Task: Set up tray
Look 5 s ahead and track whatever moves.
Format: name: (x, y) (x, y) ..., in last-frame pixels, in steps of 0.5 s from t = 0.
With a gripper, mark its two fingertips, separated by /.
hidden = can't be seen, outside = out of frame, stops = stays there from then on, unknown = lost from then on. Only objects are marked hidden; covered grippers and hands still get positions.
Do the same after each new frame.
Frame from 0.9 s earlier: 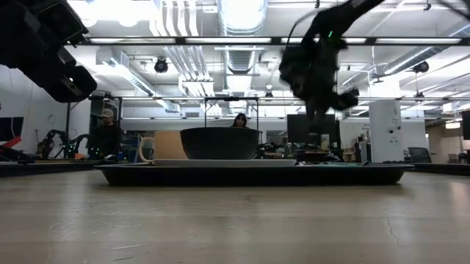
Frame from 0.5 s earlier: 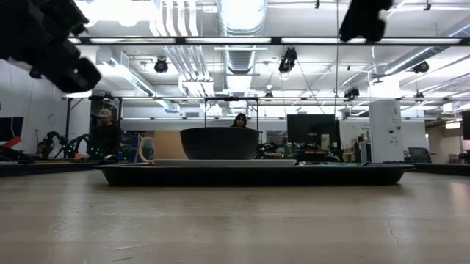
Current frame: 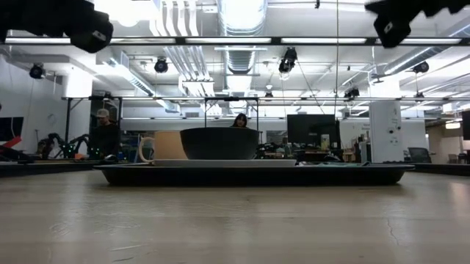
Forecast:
robot's left gripper: (106, 20)/(97, 14) (85, 13)/(74, 7) (79, 37)/(68, 30) (88, 50)/(78, 44) (86, 49)/(76, 43) (81, 43)/(71, 37) (82, 37)/(71, 30) (84, 38)/(74, 32) (111, 71)/(106, 66) (121, 103)/(119, 100) (117, 131)/(115, 130)
robot's right gripper: outside/(364, 6) outside/(382, 7) outside/(416, 3) outside/(416, 3) outside outside outside outside (380, 57)/(376, 63) (377, 75)/(373, 77) (376, 84)/(372, 86)

